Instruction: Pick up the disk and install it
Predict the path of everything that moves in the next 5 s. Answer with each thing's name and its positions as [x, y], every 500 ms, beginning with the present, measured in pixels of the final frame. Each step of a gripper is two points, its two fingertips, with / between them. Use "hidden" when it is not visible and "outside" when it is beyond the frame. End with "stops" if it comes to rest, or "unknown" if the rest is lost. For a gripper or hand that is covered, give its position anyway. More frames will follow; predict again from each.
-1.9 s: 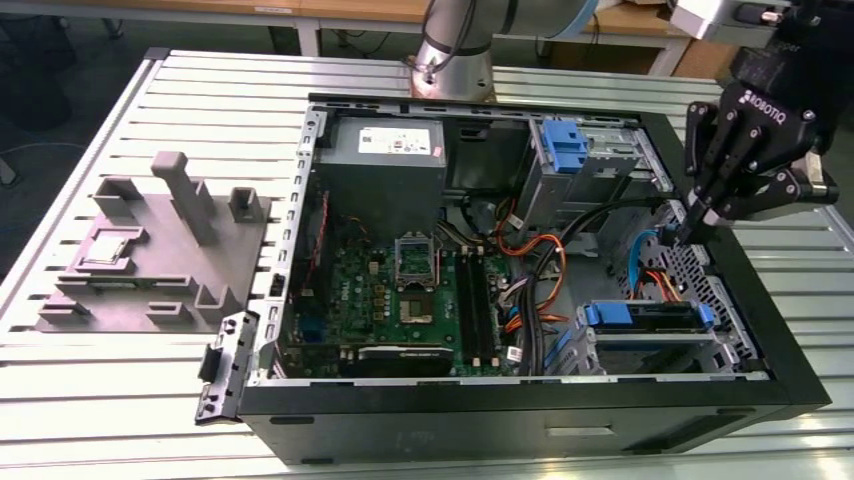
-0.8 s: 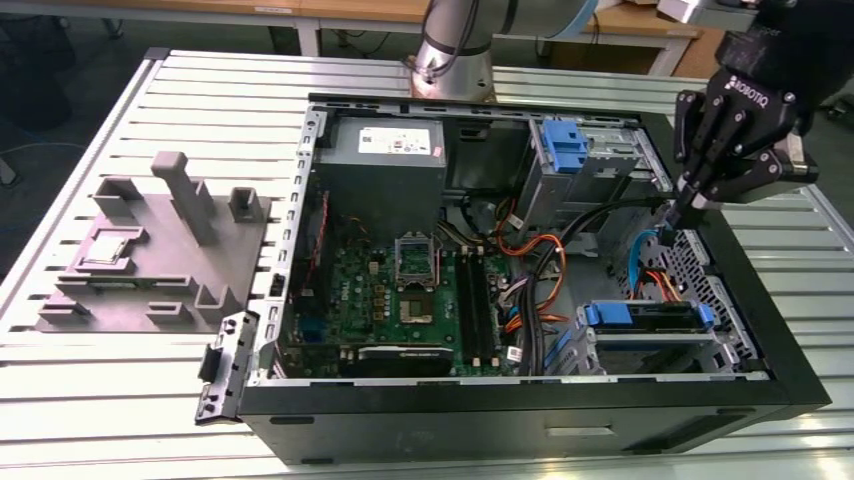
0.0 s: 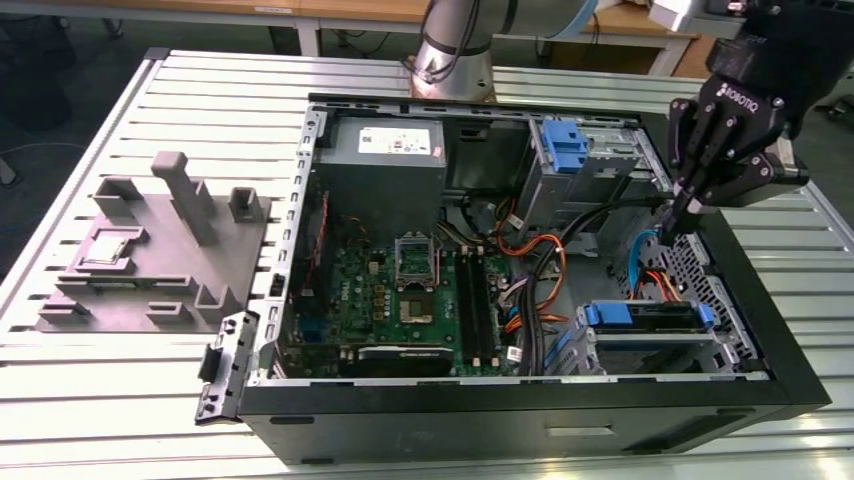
gripper: [678, 228]/[678, 228] [676, 227]/[677, 228] [674, 224]/[678, 229] [671, 221]/[676, 227] [668, 223]/[677, 233] [668, 230]/[677, 240] [666, 238]/[675, 247] [664, 244]/[672, 254] [666, 249]/[670, 253] [667, 252]/[670, 256] [667, 258]/[671, 262]

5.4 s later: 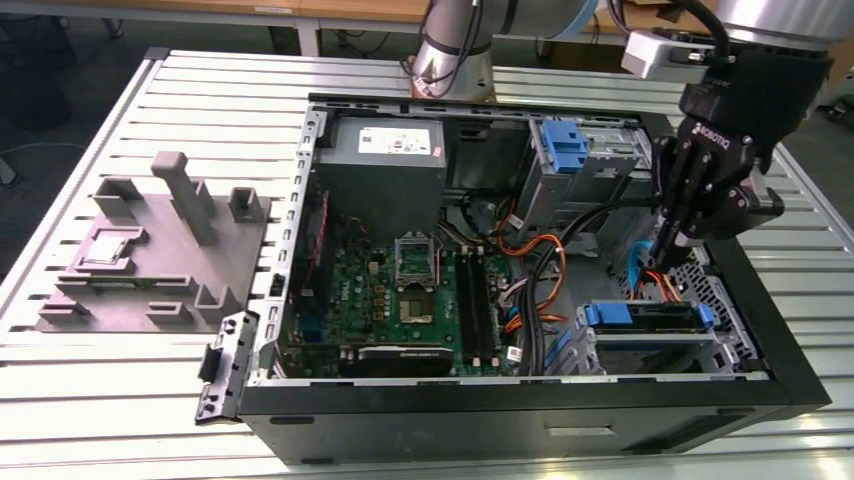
gripper: [665, 258]/[668, 262] [659, 260]/[662, 264] [656, 262]/[659, 266] [657, 266]/[660, 271] [658, 271]/[662, 276] [655, 272]/[658, 277] [658, 276]/[662, 281] [659, 280]/[662, 285] [660, 284]/[663, 289] stops

